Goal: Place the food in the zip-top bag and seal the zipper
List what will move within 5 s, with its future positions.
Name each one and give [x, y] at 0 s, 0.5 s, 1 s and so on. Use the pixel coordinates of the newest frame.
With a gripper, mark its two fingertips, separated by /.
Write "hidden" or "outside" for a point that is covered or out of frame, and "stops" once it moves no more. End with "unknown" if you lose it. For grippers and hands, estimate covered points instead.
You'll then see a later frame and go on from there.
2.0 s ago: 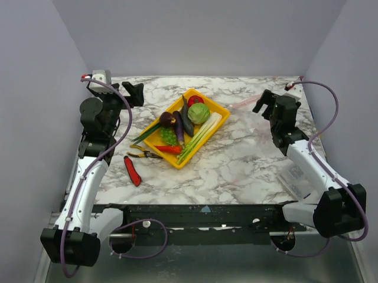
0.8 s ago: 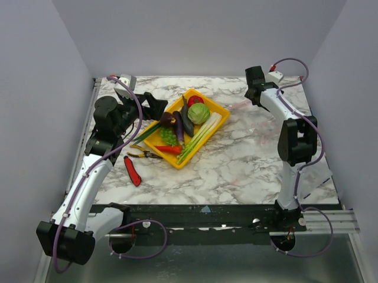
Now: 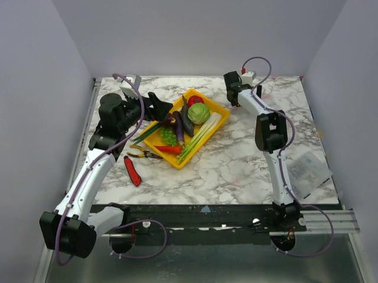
clear zip-top bag: [260, 118] [260, 119] [259, 123] [259, 129] [259, 135] [249, 140] [245, 141] stops
robot's left gripper: [155, 100]/[172, 103] [157, 101]/[173, 104] [159, 102]/[175, 105] [167, 105]/[181, 108] [197, 122]/[207, 125] [209, 131]/[213, 131] [210, 131]/[214, 131] [214, 126]/[220, 125] [212, 126]/[221, 125] [212, 123]/[219, 122] [213, 123]/[220, 122]
robot's right gripper: [245, 102]/[261, 104] [239, 101]/[254, 107] [242, 110]/[242, 110] [245, 127]/[245, 127] [240, 135]/[240, 135] [229, 142]/[229, 142] [228, 144]/[228, 144] stops

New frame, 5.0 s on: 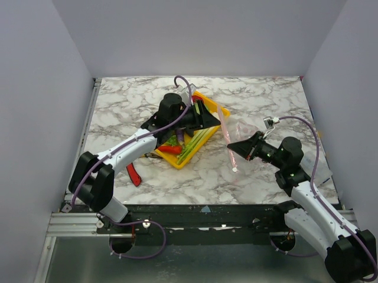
clear zip-top bag: [245, 141] [246, 141] [246, 141] [248, 140] [245, 150] [245, 156] [248, 154] stops
robot's left gripper: [213, 123]/[220, 122] [217, 125]/[224, 124] [225, 128]/[229, 127] [229, 129]/[230, 129] [228, 132]/[228, 132] [198, 140]/[207, 142] [178, 135]/[191, 143] [175, 118]/[192, 126] [175, 117]/[192, 126] [170, 117]/[188, 126] [171, 119]/[189, 128]
robot's right gripper: [229, 145]/[229, 145] [229, 145]/[229, 145] [229, 146]/[229, 146] [231, 141]/[232, 141] [231, 141]/[237, 143] [216, 158]/[228, 157] [212, 145]/[222, 144] [223, 154]/[231, 154] [215, 149]/[223, 148] [220, 150]/[224, 149] [225, 149]/[225, 149]

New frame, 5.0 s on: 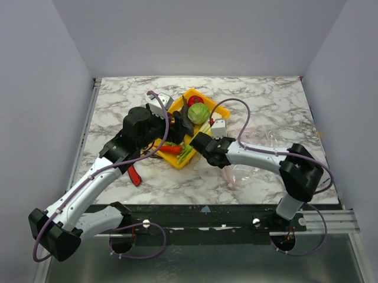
clear zip-top bag: [248, 154] [241, 152] [237, 150] [236, 147] [236, 147] [236, 147] [239, 149] [244, 150] [249, 150] [265, 150] [265, 150]
robot's left gripper: [171, 119]/[189, 128] [191, 143]/[204, 145] [215, 152]/[221, 153] [213, 150]/[222, 151] [211, 146]/[219, 148] [219, 147]/[220, 147] [222, 147]/[223, 147] [221, 149]/[221, 149] [222, 148]/[228, 149] [188, 136]/[200, 139] [191, 131]/[205, 133]
robot's right gripper: [225, 149]/[225, 149] [220, 141]/[220, 141] [220, 142]/[220, 142] [221, 141]/[221, 141] [222, 142]/[222, 142] [221, 143]/[221, 143] [224, 143]/[227, 143] [253, 139]/[253, 139] [253, 141]/[253, 141] stops

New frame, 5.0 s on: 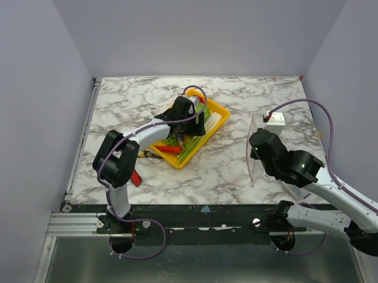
clear zip-top bag: [265, 150] [262, 150] [261, 150] [261, 150] [260, 151] [259, 152] [257, 152] [251, 153] [241, 152] [237, 150] [233, 147]
gray toy fish: hidden [193, 121] [196, 124] [196, 124] [196, 125] [196, 125] [195, 128] [202, 152] [208, 174] [207, 169] [206, 168]
celery stalk: [200, 137] [206, 142] [210, 146] stops
yellow tray: [187, 129] [193, 134] [197, 137] stops
red tomato: [196, 102] [202, 105] stops
green cabbage: [198, 113] [205, 117] [209, 120] [209, 120] [209, 121] [208, 122] stops
purple eggplant: [179, 128] hidden hidden [188, 138] [187, 138] [187, 138] [190, 138] stops
green grapes: [168, 136] [174, 143] [178, 149] [178, 149] [177, 148] [177, 148] [177, 149] hidden hidden [177, 149] hidden
red chili pepper: [169, 149] [175, 155] [176, 160] [176, 160] [176, 160] [176, 160] [176, 160] [176, 160] hidden hidden hidden
robot's left gripper: [191, 131]/[205, 133] [197, 145]/[209, 146] [199, 145]/[211, 148] [194, 137]/[206, 138] [193, 137]/[204, 136] [194, 138]/[200, 137] [191, 139]/[197, 139] [196, 172]/[199, 174] [194, 190]/[197, 192] [194, 181]/[199, 183] [194, 182]/[199, 185]
robot's right gripper: [255, 142]/[255, 142] [252, 141]/[252, 141] [249, 142]/[249, 142] [248, 143]/[248, 143] [247, 143]/[247, 143] [246, 144]/[246, 144] [245, 144]/[245, 144] [238, 145]/[238, 145] [229, 145]/[229, 145] [226, 145]/[226, 145] [225, 139]/[225, 139]

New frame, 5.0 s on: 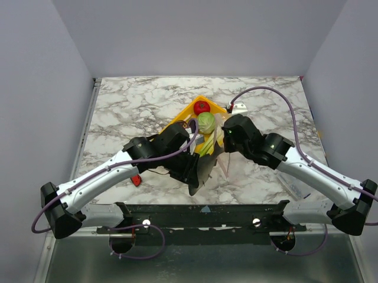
gray toy fish: [206, 168] [212, 163] [213, 153] [217, 153] [223, 158] [230, 156] [236, 154] [242, 152] stops
robot's left gripper: [193, 183]/[198, 185] [204, 177]/[210, 178] [207, 164]/[213, 165] [213, 165]/[219, 166] [220, 171]/[225, 172] [215, 174]/[226, 177] [205, 168]/[215, 173] [183, 152]/[198, 155] [196, 144]/[208, 147] [198, 150]/[210, 154] [204, 153]/[205, 153]
robot's right gripper: [225, 139]/[225, 139] [219, 141]/[219, 141] [217, 140]/[217, 140] [216, 142]/[216, 142] [216, 141]/[216, 141] [219, 144]/[219, 144] [221, 144]/[221, 144] [234, 137]/[234, 137] [235, 137]/[235, 137] [236, 138]/[236, 138] [236, 140]/[236, 140]

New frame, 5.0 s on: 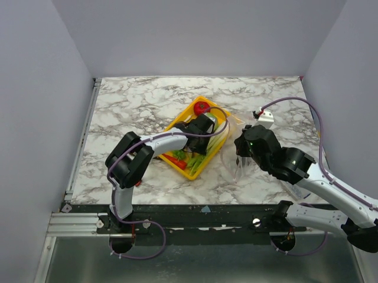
clear zip-top bag: [239, 147] [239, 147] [239, 147] [239, 147] [235, 146] [232, 142] [224, 132] [222, 125] [223, 122] [224, 159] [224, 166]
gray toy fish: [244, 152] [244, 152] [244, 152] [244, 152] [242, 151] [237, 149] hidden hidden [227, 119] [225, 175] [225, 185]
celery stalk: [209, 147] [208, 147] [195, 156] [195, 180] [205, 182] [217, 171] [217, 160] [218, 149] [220, 140] [221, 167] [219, 171]
robot's left gripper: [204, 153]/[205, 153] [203, 152]/[203, 152] [185, 162]/[186, 162] [189, 184]/[190, 185] [201, 185]/[202, 185] [220, 168]/[220, 168] [221, 151]/[222, 151] [216, 147]/[216, 147] [217, 135]/[219, 133] [217, 144]/[226, 142] [203, 156]/[211, 159]
robot's right gripper: [236, 140]/[236, 140] [238, 139]/[238, 139] [237, 139]/[237, 139] [236, 138]/[236, 138] [233, 137]/[233, 137] [227, 139]/[227, 139] [218, 136]/[218, 136] [217, 143]/[217, 143] [217, 145]/[217, 145] [222, 145]/[222, 145] [225, 144]/[225, 144]

